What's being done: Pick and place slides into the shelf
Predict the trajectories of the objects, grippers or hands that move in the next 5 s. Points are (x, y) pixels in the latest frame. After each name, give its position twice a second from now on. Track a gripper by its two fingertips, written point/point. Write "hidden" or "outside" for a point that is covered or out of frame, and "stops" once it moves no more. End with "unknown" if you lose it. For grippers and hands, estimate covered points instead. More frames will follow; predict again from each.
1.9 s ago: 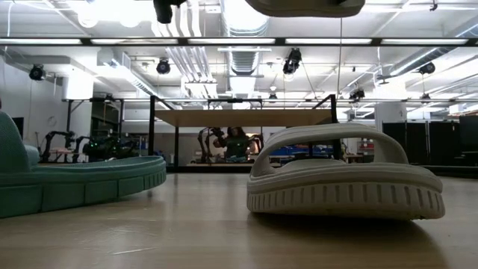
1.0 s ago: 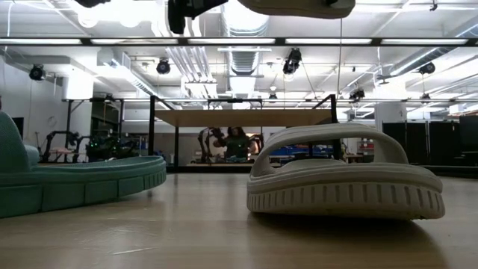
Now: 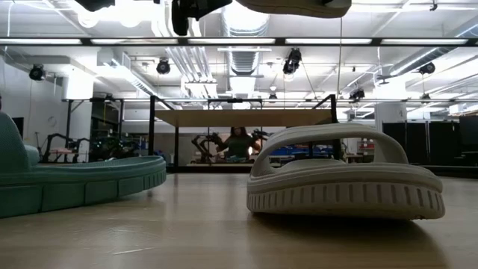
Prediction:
beige slide sandal: (293, 3) (292, 2) (292, 2) (290, 2) (289, 1) (282, 1) (275, 1) (260, 2) (245, 0) (242, 0) (247, 0)

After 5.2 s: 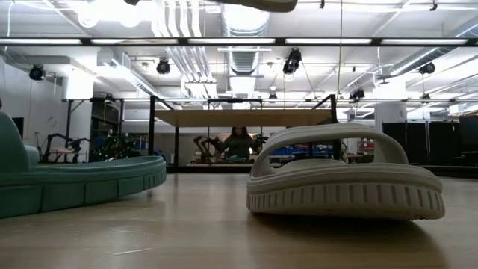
beige slide sandal: (249, 0) (257, 2) (259, 7) (259, 16) (266, 17) (268, 9) (270, 2) stops
robot's left gripper: outside outside outside outside (210, 5)/(210, 4) (213, 8)/(213, 6) (214, 4)/(214, 3) (217, 0)/outside stops
robot's right gripper: outside outside outside outside outside outside outside outside outside/(338, 3) outside/(332, 5) outside/(323, 10)

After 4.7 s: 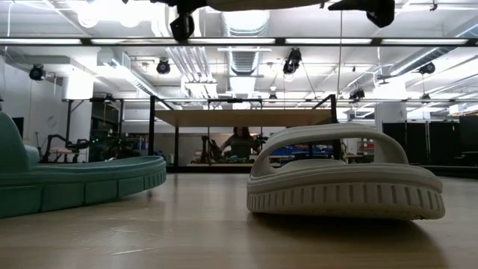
beige slide sandal: (269, 0) (269, 0) (267, 0) (267, 0) (266, 0) (266, 1) (266, 1) (269, 1) (272, 4) (268, 11) (260, 20)
robot's left gripper: outside outside outside outside outside (220, 5)/outside (216, 14)/outside (192, 2)/outside outside outside outside
robot's right gripper: outside/(329, 8) outside/(318, 8) outside/(313, 3) outside outside outside outside outside outside/(315, 3) (285, 10)/(286, 14) (267, 23)/(268, 27)

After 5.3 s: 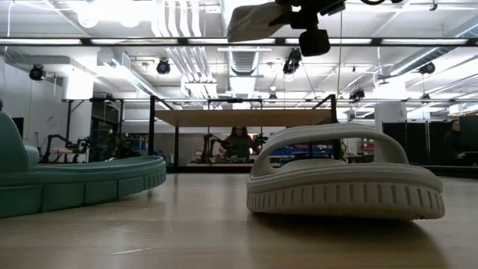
beige slide sandal: (259, 21) (254, 21) (247, 16) (239, 13) (235, 10) (235, 9) (234, 11) (232, 12) (230, 12) (227, 12) (222, 12)
robot's left gripper: outside outside outside outside outside outside outside/(213, 2) outside/(212, 1) outside outside outside
robot's right gripper: (270, 19)/(270, 23) (265, 19)/(266, 23) (260, 16)/(261, 20) (254, 12)/(255, 17) (253, 11)/(254, 16) (252, 9)/(253, 14) (251, 8)/(252, 13) (250, 3)/(251, 7) outside/(251, 3) outside/(252, 3) outside/(254, 9)

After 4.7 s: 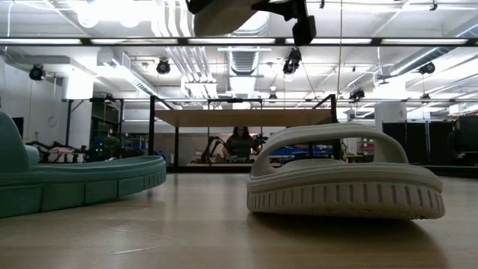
beige slide sandal: (225, 12) (220, 13) (212, 5) (211, 9) (204, 20) (202, 35) (201, 51) (201, 67) (195, 76) (189, 83) (185, 87)
robot's left gripper: outside outside outside outside (198, 4)/(198, 4) (200, 31)/(200, 31) (195, 47)/(195, 47) (203, 58)/(203, 58) (198, 64)/(198, 64) (191, 74)/(191, 74) (191, 74)/(191, 74)
robot's right gripper: outside/(253, 6) outside/(255, 8) outside outside outside outside outside outside outside outside outside

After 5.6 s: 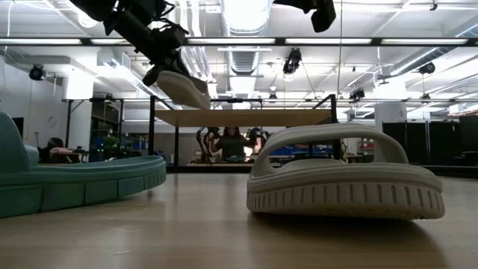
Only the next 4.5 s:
beige slide sandal: (185, 90) (185, 93) (185, 96) (184, 97) stops
robot's left gripper: (189, 80)/(189, 80) (190, 81)/(190, 81) (190, 86)/(190, 86) (189, 87)/(189, 87) (190, 84)/(189, 89) (187, 89)/(185, 94) (182, 75)/(181, 80) (173, 50)/(174, 51) (172, 40)/(173, 38) (171, 18)/(171, 12)

